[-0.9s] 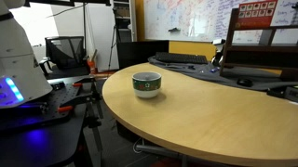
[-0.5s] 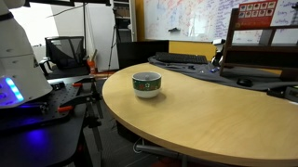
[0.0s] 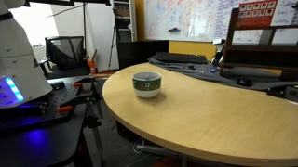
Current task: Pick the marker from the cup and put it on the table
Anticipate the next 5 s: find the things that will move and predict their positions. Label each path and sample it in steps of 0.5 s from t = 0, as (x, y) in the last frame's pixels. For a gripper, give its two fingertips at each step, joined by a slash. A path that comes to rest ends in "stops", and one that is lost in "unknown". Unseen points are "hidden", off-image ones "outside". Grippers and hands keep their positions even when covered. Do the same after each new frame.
gray marker with blue cap: (145, 85) (145, 85) (145, 85) (145, 85) (145, 85) (145, 85) (145, 85) (146, 85) (146, 84) (148, 74) (140, 53)
gripper: outside (123, 8)/(133, 10) (131, 39)/(147, 37) (134, 56)/(153, 52) (132, 70)/(146, 68) (135, 75)/(149, 73) (141, 77)/(153, 75) (145, 82)/(158, 80) (146, 86)/(151, 85) (147, 79)/(152, 78) (139, 53)/(143, 53)

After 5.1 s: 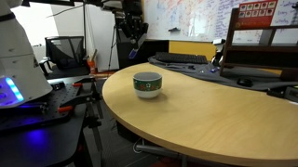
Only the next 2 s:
gray marker with blue cap: (138, 46) (135, 51) (137, 67) (141, 76) (142, 79)
gripper: (137, 49)/(141, 48) (136, 53)/(137, 52) (138, 69)/(138, 67) (142, 79)/(142, 77) (141, 69)/(141, 63)

